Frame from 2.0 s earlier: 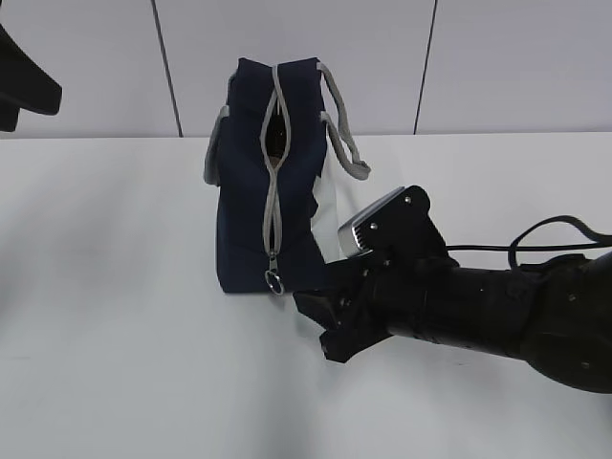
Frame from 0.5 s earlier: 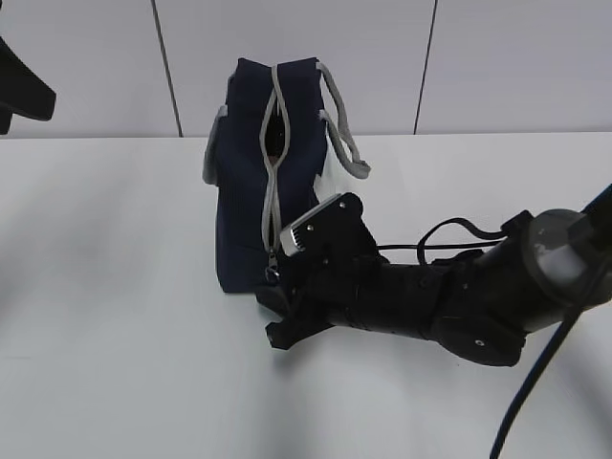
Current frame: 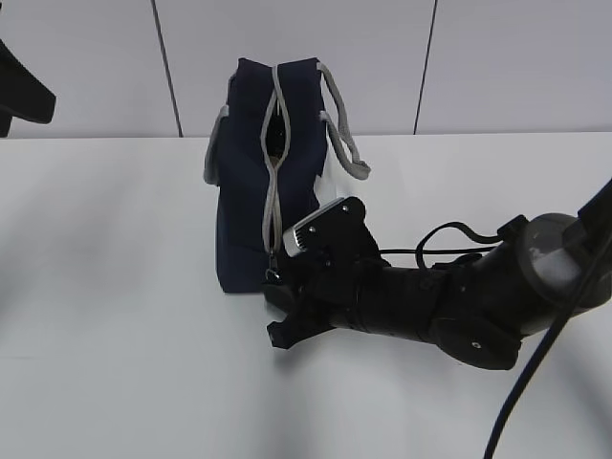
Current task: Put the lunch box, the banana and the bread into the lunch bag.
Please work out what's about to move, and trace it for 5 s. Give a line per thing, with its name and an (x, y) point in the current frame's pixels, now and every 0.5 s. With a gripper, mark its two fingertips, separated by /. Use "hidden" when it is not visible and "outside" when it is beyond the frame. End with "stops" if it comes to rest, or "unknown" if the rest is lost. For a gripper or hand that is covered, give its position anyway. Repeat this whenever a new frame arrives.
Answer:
navy lunch bag with grey zipper: (274, 176) (273, 176) (274, 176) (274, 175) (273, 172) (270, 169) (267, 165) (259, 161) (255, 154) stops
robot's left gripper: (12, 124)/(46, 112) (12, 124)/(46, 112) (12, 124)/(46, 112) (11, 124)/(46, 113) (11, 125)/(46, 113) (11, 125)/(46, 113) (13, 118)/(47, 107) (84, 117)/(112, 108) (164, 138)/(185, 131) (184, 136)/(202, 130) (194, 128)/(212, 124)
robot's right gripper: (265, 293)/(273, 286) (271, 284)/(271, 284) (272, 274)/(272, 274) (274, 256)/(274, 256) (267, 235)/(267, 235) (267, 177)/(267, 177) (256, 118)/(256, 118) (236, 85)/(236, 85) (232, 46)/(232, 46) (245, 37)/(245, 37) (243, 39)/(243, 39)

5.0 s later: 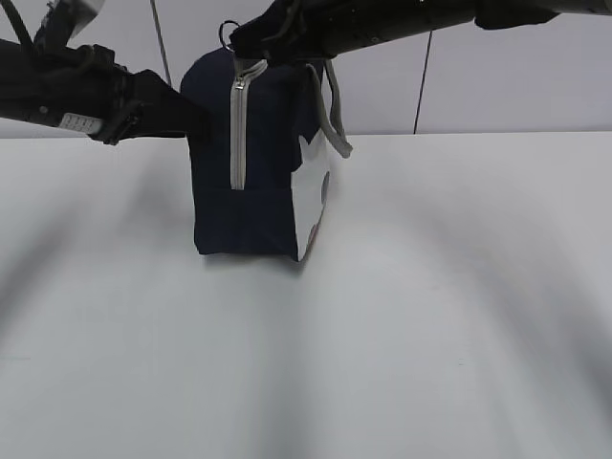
navy lunch bag with grey zipper: (255, 152) (256, 152) (257, 152) (260, 156) (260, 161) (259, 165) (256, 173) (253, 183) (251, 187) stops
robot's left gripper: (194, 128)/(212, 124) (203, 122)/(207, 121) (207, 123)/(207, 123) (211, 136)/(211, 136) (213, 155)/(213, 154) (211, 161)/(211, 161) (207, 181)/(207, 181) (201, 203)/(201, 203) (192, 184)/(207, 181) (145, 97)/(166, 83) (167, 49)/(188, 24)
robot's right gripper: (243, 39)/(243, 39) (243, 39)/(243, 39) (245, 35)/(245, 35) (259, 10)/(259, 10) (265, 12)/(265, 12) (278, 23)/(278, 23) (274, 38)/(274, 38) (279, 56)/(279, 56) (274, 55)/(274, 55) stops

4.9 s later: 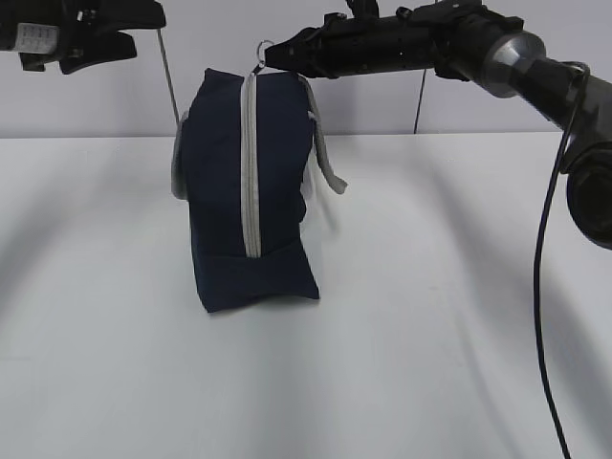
robot's left gripper: (148, 44)/(169, 19) (194, 82)/(213, 59) (211, 85)/(227, 67) (228, 80)/(234, 73) (233, 79)/(234, 78) (244, 70)/(245, 69) (245, 58)/(246, 57) (248, 58)/(248, 58) (247, 58)/(247, 58) (226, 42)/(250, 30) (206, 51)/(236, 42)
robot's right gripper: (274, 56)/(274, 56) (274, 56)/(274, 56) (274, 56)/(274, 56) (274, 56)/(274, 56) (273, 52)/(273, 52) (280, 38)/(280, 38) (292, 44)/(292, 44) (295, 71)/(295, 71) (297, 84)/(297, 84) (302, 61)/(320, 66) (301, 45)/(319, 51)

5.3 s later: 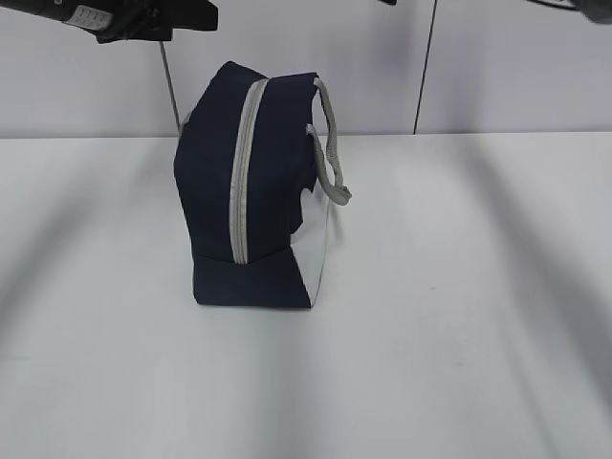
robot's left gripper: (180, 31)/(214, 21) (122, 74)/(159, 65) (63, 93)/(104, 83) outside outside stops
robot's right gripper: outside outside outside (524, 81)/(573, 77) (605, 107)/outside (597, 154)/outside outside (584, 222)/outside (589, 193)/outside outside outside

